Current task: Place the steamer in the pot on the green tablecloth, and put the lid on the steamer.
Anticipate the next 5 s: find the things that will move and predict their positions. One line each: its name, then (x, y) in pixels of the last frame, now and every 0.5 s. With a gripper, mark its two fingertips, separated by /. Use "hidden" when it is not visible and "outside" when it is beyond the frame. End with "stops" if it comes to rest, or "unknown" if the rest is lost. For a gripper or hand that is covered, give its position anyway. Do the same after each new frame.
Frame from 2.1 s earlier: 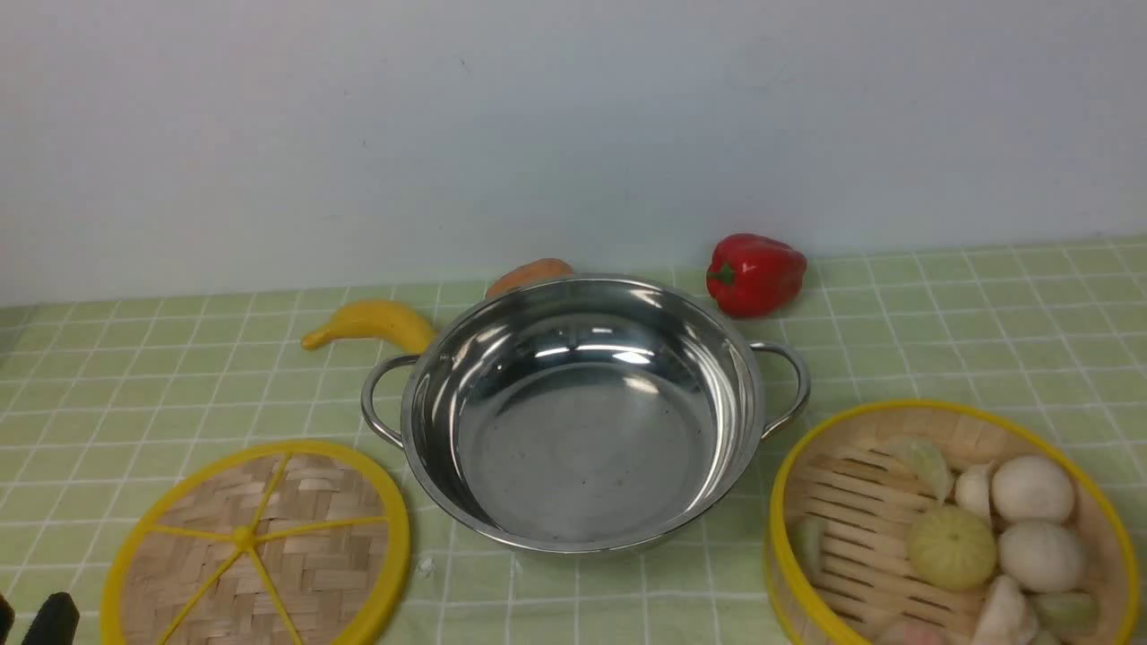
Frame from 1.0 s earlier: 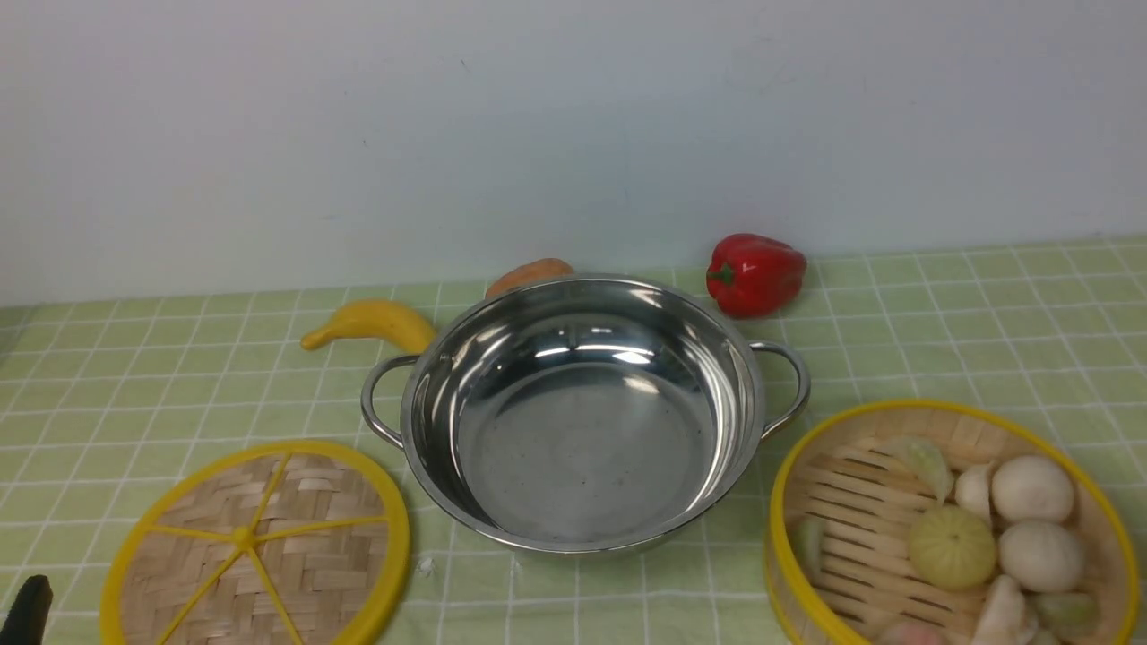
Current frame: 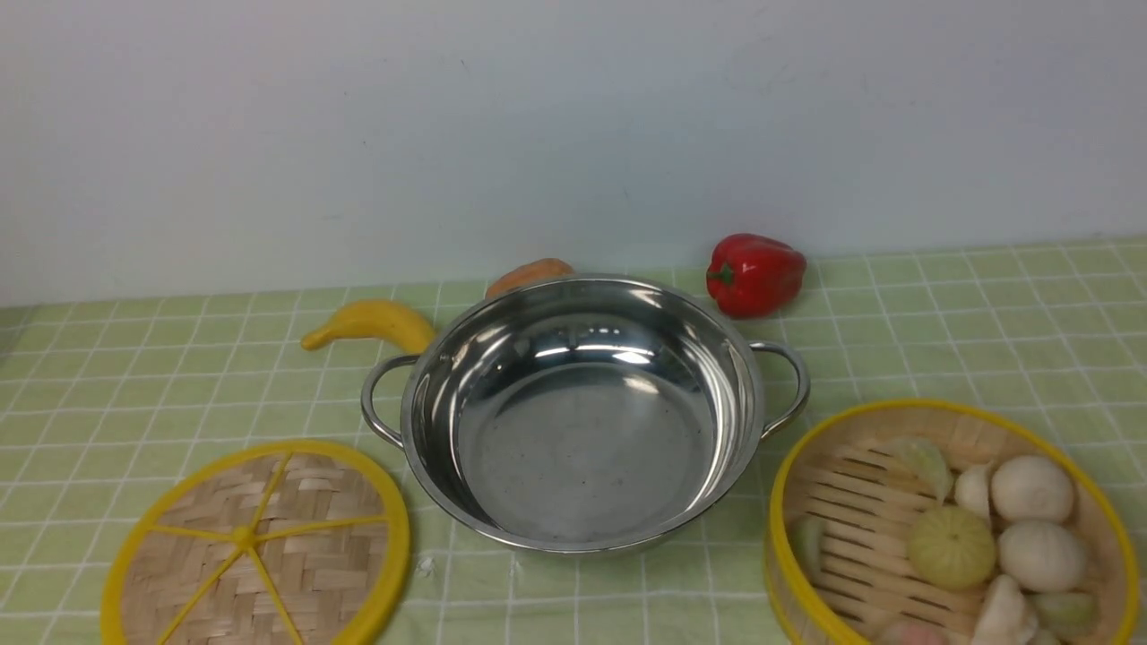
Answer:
bamboo steamer with buns: (952, 552) (952, 552) (952, 552) (952, 552) (952, 552) (982, 573) (977, 503) (806, 338) (645, 346) (577, 405) (577, 410)
robot's left gripper: outside outside (129, 643)/(178, 642) outside outside outside outside outside outside outside outside
robot's right gripper: outside outside outside (1123, 547)/outside (1111, 559)/outside (1142, 570)/outside outside (971, 244)/(983, 245) (715, 291)/(725, 289) (694, 338)/(703, 336) (691, 345)/(701, 343)

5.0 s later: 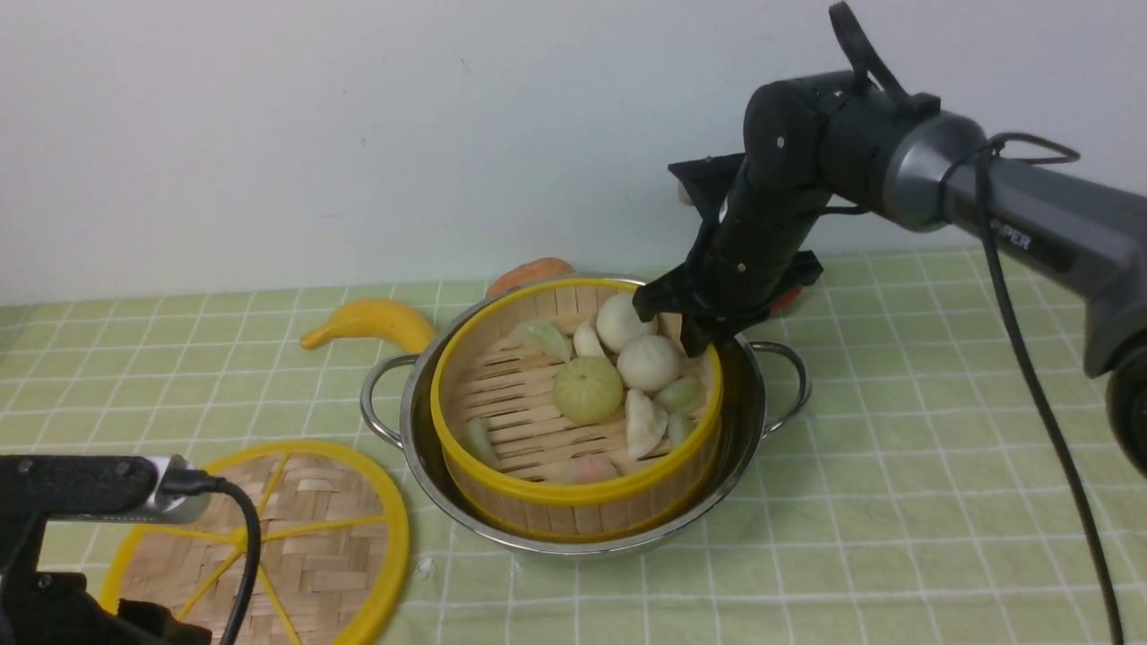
yellow-rimmed woven lid: (255, 559) (255, 559) (255, 559) (253, 558) (233, 509) (190, 388) (494, 344) (571, 369) (577, 384) stops
robot's left gripper: outside (152, 548)/(198, 545) (201, 530)/(241, 525) (222, 543)/(260, 540) (233, 537)/(253, 536) (113, 375)/(138, 378) (503, 308)/(521, 318) (566, 326)/(582, 336) (568, 337)/(584, 346) (568, 343)/(585, 352) (576, 346)/(593, 355)
robot's right gripper: (691, 345)/(701, 343) (672, 322)/(721, 312) (744, 77)/(814, 61) outside outside outside outside outside stops

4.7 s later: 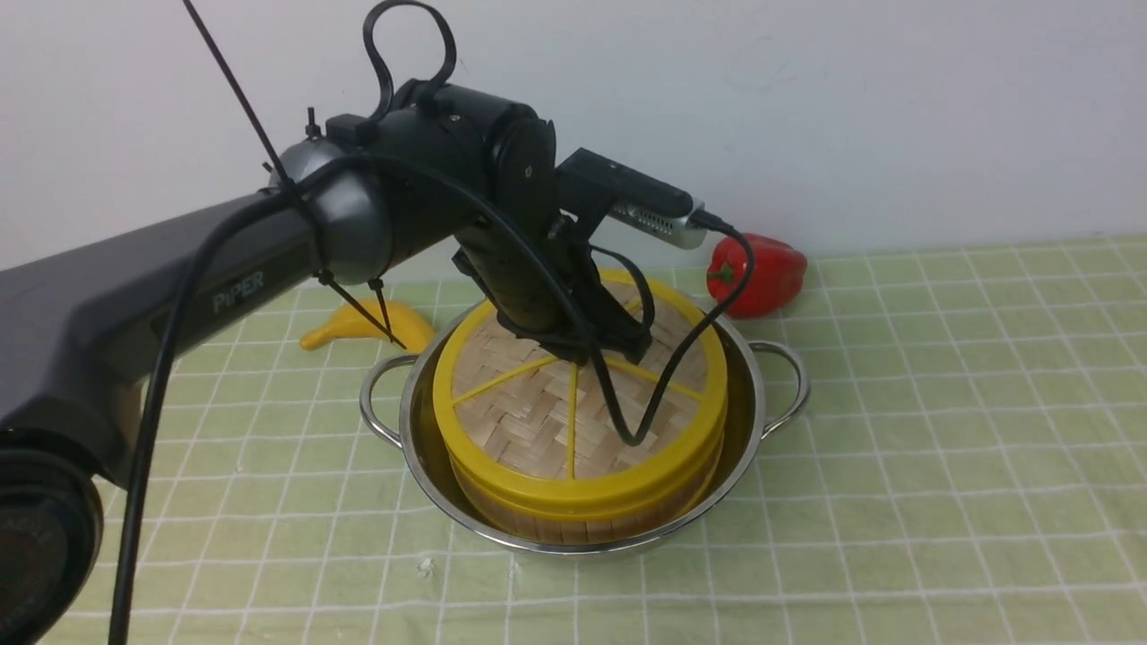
robot's left gripper: (573, 344)/(589, 353) (579, 351)/(595, 360) (581, 352)/(597, 361) (576, 354)/(601, 368) (559, 341)/(592, 359) (493, 204)/(535, 224) (309, 36)/(315, 39) (243, 393)/(243, 393) (157, 531)/(157, 532) (152, 563)/(157, 566) (127, 553)/(136, 559)

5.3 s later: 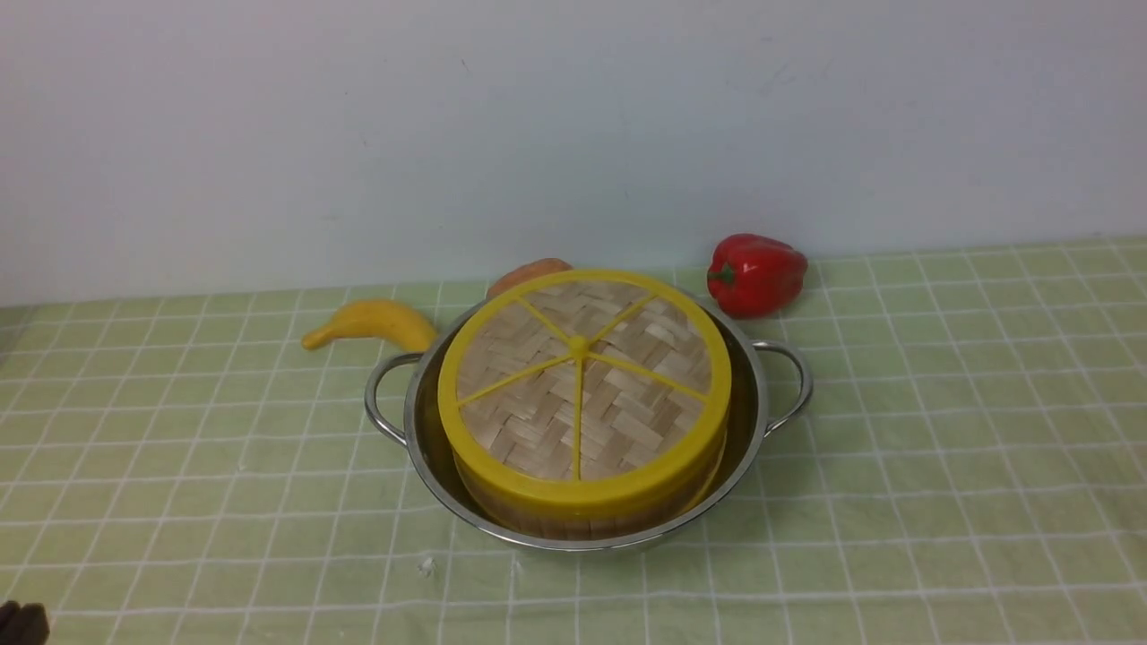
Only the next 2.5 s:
robot's left gripper: (23, 617)/(34, 619) outside outside stops

